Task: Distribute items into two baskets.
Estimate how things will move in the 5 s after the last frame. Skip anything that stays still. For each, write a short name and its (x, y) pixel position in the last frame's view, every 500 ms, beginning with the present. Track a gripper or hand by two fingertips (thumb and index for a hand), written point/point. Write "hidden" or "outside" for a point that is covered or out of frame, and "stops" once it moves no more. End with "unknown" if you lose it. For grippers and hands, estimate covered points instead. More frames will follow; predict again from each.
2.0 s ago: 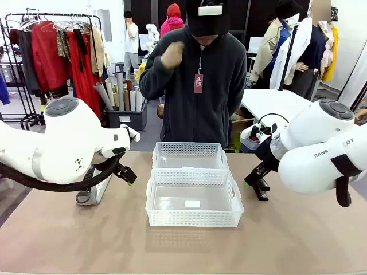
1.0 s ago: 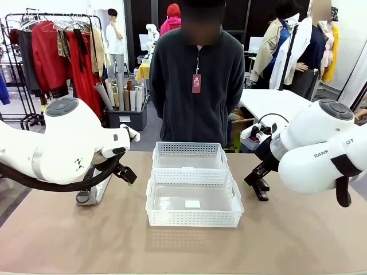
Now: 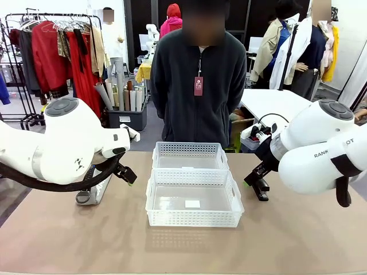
robot's left gripper: (132, 183)/(113, 172) (132, 185)/(113, 174) (135, 184)/(115, 174) (152, 169)/(130, 166) (156, 158)/(135, 160) (158, 158)/(137, 162) (161, 123)/(145, 143) (143, 83)/(136, 111) (141, 83)/(135, 111) stops
robot's right gripper: (262, 171)/(246, 184) (263, 172)/(246, 184) (264, 172)/(246, 181) (255, 170)/(237, 169) (252, 165)/(236, 157) (250, 166)/(234, 157) (236, 142)/(227, 117) (241, 110)/(241, 80) (244, 106)/(245, 75) (244, 106)/(245, 76) (247, 106)/(248, 75)

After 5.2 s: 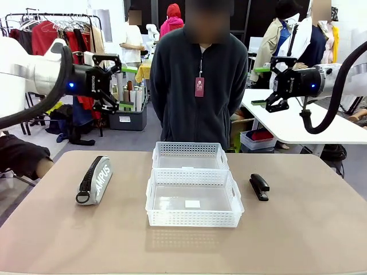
hand on the left: outside outside (156, 153)/(153, 156) (143, 127)/(136, 132) (137, 129)/(127, 136) (130, 130)/(117, 141) (127, 131)/(112, 143) (131, 132)/(116, 144) (136, 134)/(120, 145) stops
robot's left gripper: (138, 73)/(134, 104) (134, 61)/(134, 93) (134, 61)/(133, 93) (134, 61)/(133, 93) (134, 61)/(133, 93) (134, 61)/(133, 93) (134, 61)/(133, 93) (134, 61)/(133, 93) (137, 69)/(133, 100) (130, 92)/(112, 111) (130, 98)/(110, 112)
robot's right gripper: (252, 102)/(254, 71) (259, 96)/(263, 65) stops

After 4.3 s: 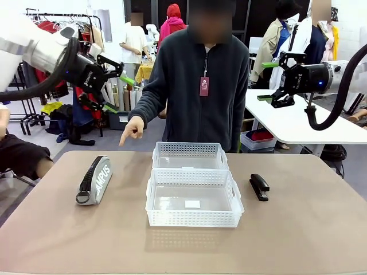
gray CAMPUS pencil case: (95, 180) (95, 180) (95, 180) (95, 180) (95, 180) (95, 180) (95, 180) (95, 180) (94, 179) (92, 175) (88, 166)
hand on the left: (136, 134)/(120, 146) (137, 134)/(120, 145) (137, 133)/(119, 144) (136, 133)/(119, 143) (134, 133)/(117, 143) (134, 133)/(117, 143) (134, 133)/(117, 143) (134, 133)/(117, 144) (136, 133)/(121, 142) (143, 132)/(134, 139) (151, 134)/(145, 139)
robot's left gripper: (134, 83)/(121, 108) (127, 100)/(107, 113) (127, 100)/(107, 113) (115, 121)/(90, 120) (113, 148)/(89, 145) (112, 159)/(87, 156) (106, 172)/(80, 172) (105, 174)/(81, 174) (97, 176)/(86, 176) (93, 174)/(90, 174) (89, 162)/(86, 162)

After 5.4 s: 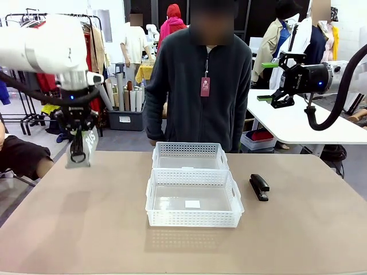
gray CAMPUS pencil case: (82, 146) (75, 117) (80, 100) (81, 101) (81, 101) (81, 101) (81, 101) (84, 100) (99, 89) (122, 83) (134, 86)
hand on the left: (157, 147)/(154, 151) outside outside outside (177, 103)/(177, 107) (185, 119)/(178, 130) (188, 129)/(178, 145) (185, 127)/(175, 144) (185, 124)/(175, 142) (186, 122)/(175, 138) (185, 119)/(174, 135)
robot's left gripper: (82, 139)/(79, 139) (75, 110)/(72, 110) (81, 93)/(77, 93) (82, 94)/(78, 94) (82, 94)/(78, 94) (82, 94)/(78, 94) (82, 94)/(78, 94) (82, 94)/(78, 94) (95, 85)/(91, 85) (117, 75)/(115, 75) (131, 76)/(130, 75)

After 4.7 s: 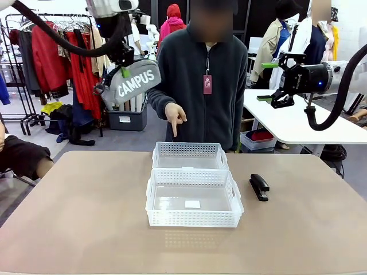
gray CAMPUS pencil case: (131, 84) (136, 87) (145, 94) (166, 110) (181, 120) (186, 130) (189, 136) stops
hand on the left: (186, 120)/(175, 136) (184, 118)/(174, 135) (183, 117)/(173, 134) (186, 119)/(176, 136) (185, 118)/(176, 134) (182, 117)/(173, 132) (178, 119)/(170, 131) outside outside outside outside
hand on the right: outside outside outside outside outside (231, 145)/(238, 147) (213, 123)/(233, 119) (214, 119)/(233, 116) (215, 114)/(233, 114) (216, 109)/(232, 111) (214, 118)/(223, 123)
robot's left gripper: (127, 76)/(125, 76) (131, 77)/(129, 76) (141, 91)/(140, 90) (161, 104)/(161, 103) (175, 116)/(175, 114) (181, 124)/(181, 123) (183, 129)/(183, 128) stops

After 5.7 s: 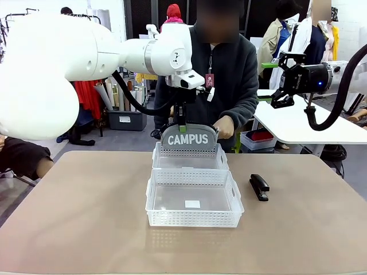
gray CAMPUS pencil case: (189, 137) (189, 137) (189, 138) (189, 140) (191, 144) (193, 148) (192, 154) (190, 159) (190, 162) stops
hand on the right: (212, 129)/(211, 139) (214, 129)/(215, 145) (215, 129)/(216, 146) (214, 130)/(216, 145) (214, 130)/(216, 144) (214, 130)/(216, 143) (213, 130)/(215, 143) (213, 130)/(215, 143) (218, 131)/(220, 140) (226, 136)/(227, 140) (232, 154)/(235, 158)
robot's left gripper: (183, 131)/(184, 130) (183, 131)/(184, 130) (183, 131)/(184, 130) (183, 133)/(183, 132) (186, 137)/(187, 135) (189, 142)/(189, 140) (188, 146)/(188, 145) (187, 152)/(187, 151) (186, 157)/(186, 155) (185, 159)/(186, 155) (185, 158)/(185, 149)

